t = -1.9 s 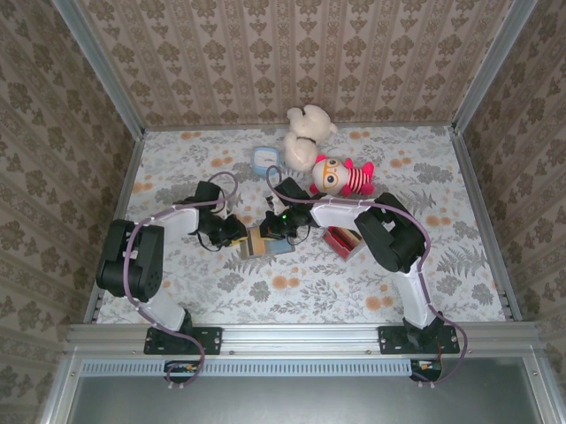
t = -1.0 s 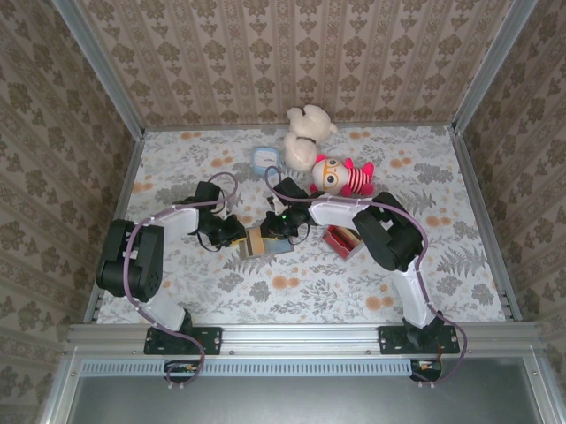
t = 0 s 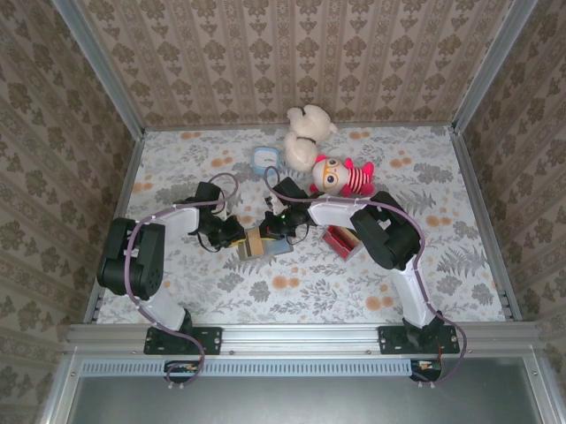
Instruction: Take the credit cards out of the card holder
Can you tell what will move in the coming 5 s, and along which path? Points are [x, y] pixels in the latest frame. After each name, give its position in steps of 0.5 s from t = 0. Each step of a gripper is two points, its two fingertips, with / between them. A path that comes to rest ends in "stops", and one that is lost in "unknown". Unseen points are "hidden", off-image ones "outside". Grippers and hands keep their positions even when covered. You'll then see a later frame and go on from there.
gold credit card: [254, 242] [262, 240] [263, 240] [263, 239] [267, 235] [295, 216] [319, 216] [343, 215] [351, 222] [352, 225] [352, 229]
robot's left gripper: [241, 241]/[244, 240] [239, 242]/[242, 240] [244, 232]/[246, 230] [250, 240]/[252, 239] [249, 240]/[252, 239] [239, 237]/[248, 233] [207, 229]/[228, 218] [192, 230]/[217, 215] [192, 231]/[217, 216] [193, 231]/[218, 216] [197, 232]/[222, 216]
robot's right gripper: [260, 238]/[261, 238] [270, 234]/[270, 234] [268, 234]/[271, 235] [263, 235]/[269, 236] [265, 234]/[265, 234] [297, 202]/[298, 202] [333, 198]/[333, 198] [347, 210]/[348, 210] [352, 217]/[352, 217] [352, 222]/[353, 221] [347, 226]/[354, 221]

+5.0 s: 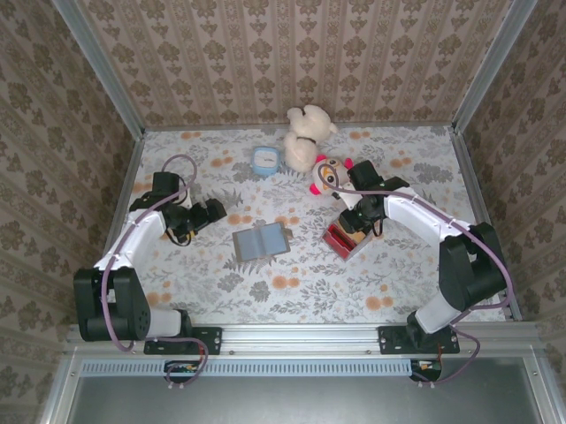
robot's left gripper: [197, 232]/[222, 216] [202, 231]/[224, 217] [225, 235]/[243, 225] [236, 240]/[246, 235] [237, 243]/[247, 238] [239, 243]/[248, 238] [240, 242]/[247, 239] [248, 241]/[249, 241] [250, 242]/[250, 242] [240, 238]/[251, 233] [191, 198]/[221, 188]
robot's right gripper: [347, 225]/[354, 221] [333, 206]/[348, 200] [293, 212]/[307, 210] [274, 226]/[285, 226] [272, 235]/[283, 234] [273, 241]/[286, 240] [277, 243]/[287, 242] [275, 246]/[275, 246] [264, 245]/[265, 245] [270, 232]/[279, 232] [346, 171]/[379, 173]

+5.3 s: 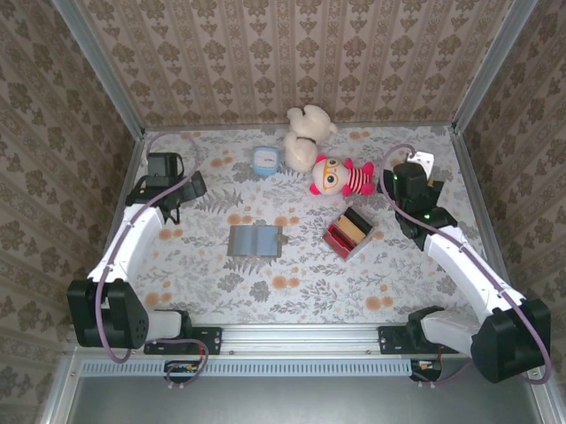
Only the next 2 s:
robot's left gripper: [163, 194]/[195, 183] [150, 202]/[181, 194] [156, 209]/[187, 203] [164, 207]/[194, 203] [167, 204]/[197, 202]
robot's right gripper: [391, 173]/[426, 181] [396, 192]/[429, 198] [394, 189]/[426, 194] [382, 196]/[413, 198] [382, 195]/[413, 197]

